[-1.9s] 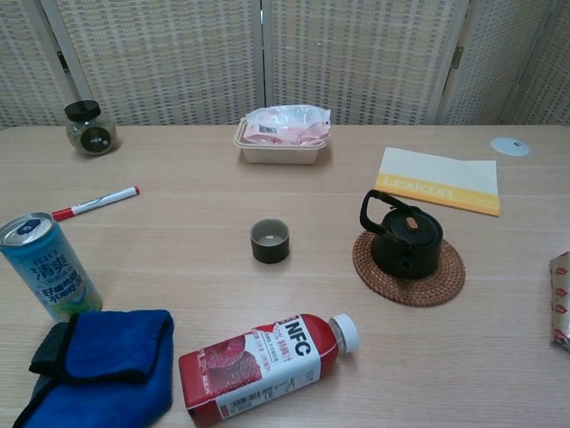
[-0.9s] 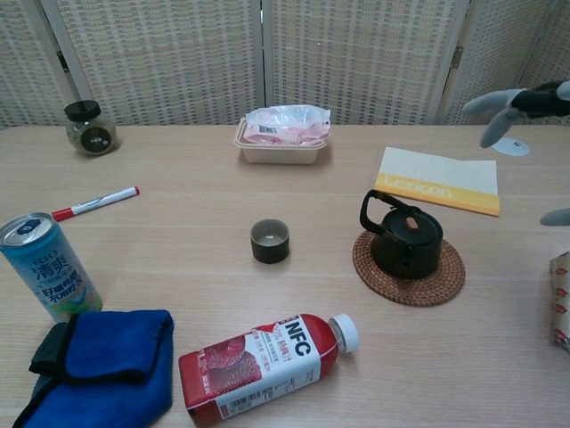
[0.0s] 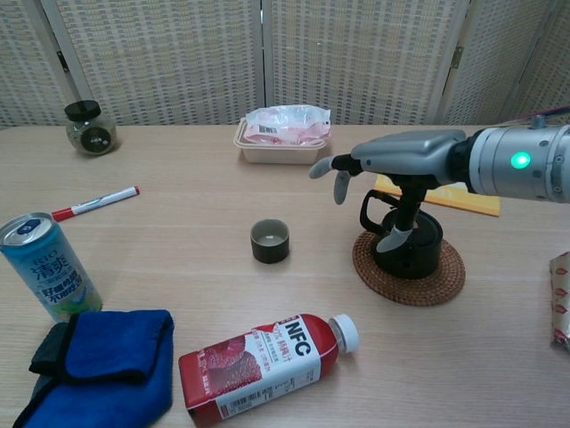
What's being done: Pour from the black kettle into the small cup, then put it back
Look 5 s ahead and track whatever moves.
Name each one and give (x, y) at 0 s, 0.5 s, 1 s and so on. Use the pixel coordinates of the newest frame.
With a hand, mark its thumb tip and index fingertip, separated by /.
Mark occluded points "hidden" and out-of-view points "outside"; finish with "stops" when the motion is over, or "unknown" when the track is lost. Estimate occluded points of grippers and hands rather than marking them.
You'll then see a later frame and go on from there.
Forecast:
black kettle: (404, 239) (404, 239) (410, 237) (414, 238) (419, 243) (419, 243) (417, 248) stops
five-fingered robot hand: (379, 249)/(313, 175) (384, 258)/(319, 190) (409, 246)/(341, 176) (467, 250)/(390, 171) (504, 243)/(429, 164) (504, 249)/(433, 175) (505, 269)/(430, 191) (500, 276)/(429, 206) (492, 277)/(431, 223) (479, 286)/(436, 240) (462, 290)/(439, 244)

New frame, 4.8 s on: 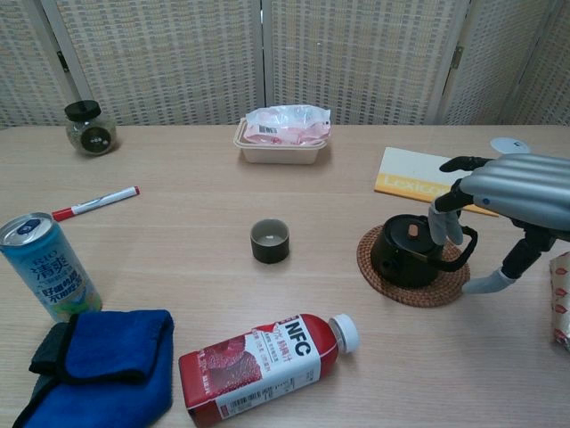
black kettle: (416, 251) (416, 251) (416, 251) (417, 251) (421, 253) (424, 254) (425, 255) (425, 253) (432, 248) (442, 235) (473, 246)
five-fingered robot hand: (464, 289)/(439, 243) (458, 291)/(438, 246) (454, 294)/(438, 250) (457, 300)/(441, 257) (468, 312)/(453, 267) (479, 322)/(464, 281) (487, 310)/(484, 284) (462, 288)/(476, 258) (436, 261)/(473, 222) (441, 242)/(487, 199) (451, 239)/(501, 196)

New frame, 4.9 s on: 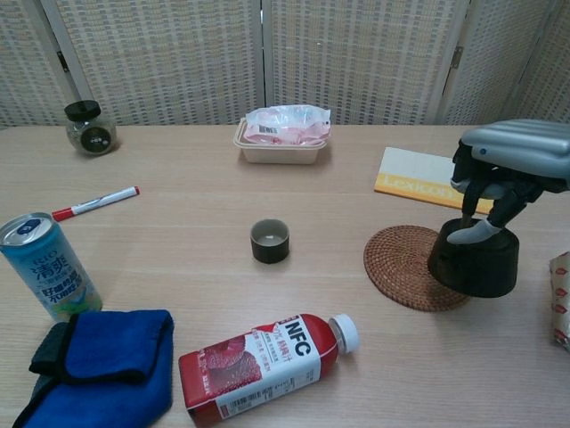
black kettle: (474, 246) (472, 243) (465, 245) (460, 238) (448, 225) (422, 205) (370, 190) (321, 182) (304, 180) (296, 177) (298, 178)
five-fingered robot hand: (449, 239)/(499, 195) (459, 242)/(511, 198) (449, 228)/(507, 202) (442, 210)/(500, 197) (428, 195)/(483, 185) (396, 177)/(446, 166) (338, 168)/(379, 156) (286, 170)/(319, 157) (265, 177)/(294, 164) (256, 181)/(284, 167) (258, 186)/(284, 170)

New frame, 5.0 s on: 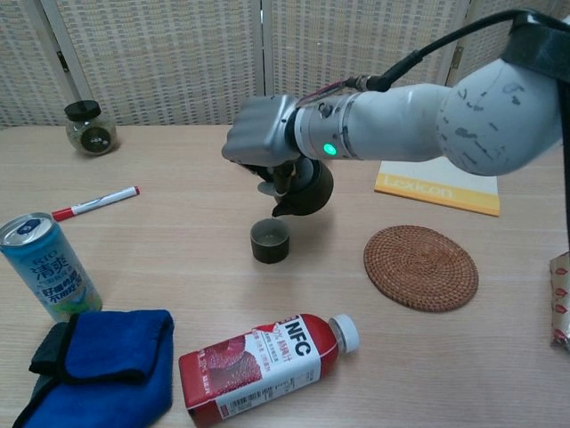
black kettle: (298, 178) (296, 178) (296, 177) (296, 176) (295, 176) (292, 180) (297, 180) (325, 171) (393, 181) (427, 214) (428, 232)
five-fingered robot hand: (258, 186)/(284, 170) (256, 191)/(281, 174) (256, 191)/(281, 174) (256, 190)/(281, 173) (256, 191)/(281, 174) (253, 193)/(277, 175) (257, 187)/(283, 170) (289, 159)/(321, 143) (364, 160)/(408, 145) (400, 191)/(447, 177) (404, 219)/(451, 196)

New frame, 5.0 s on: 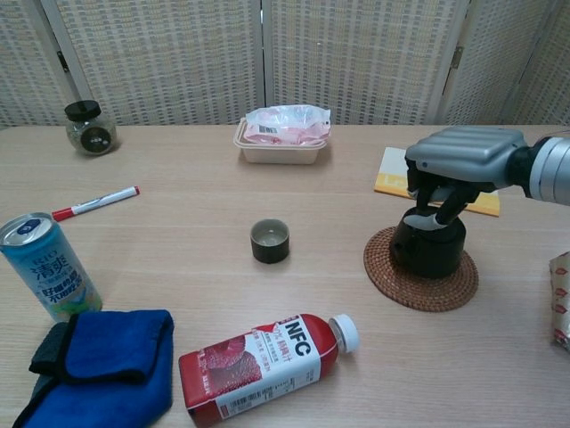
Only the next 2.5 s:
black kettle: (428, 232) (427, 237) (425, 245) stops
five-fingered robot hand: (404, 219)/(451, 196) (413, 247)/(448, 203) (418, 252)/(444, 218) (419, 253)/(419, 223) (432, 223)/(402, 170) (561, 183)/(529, 108)

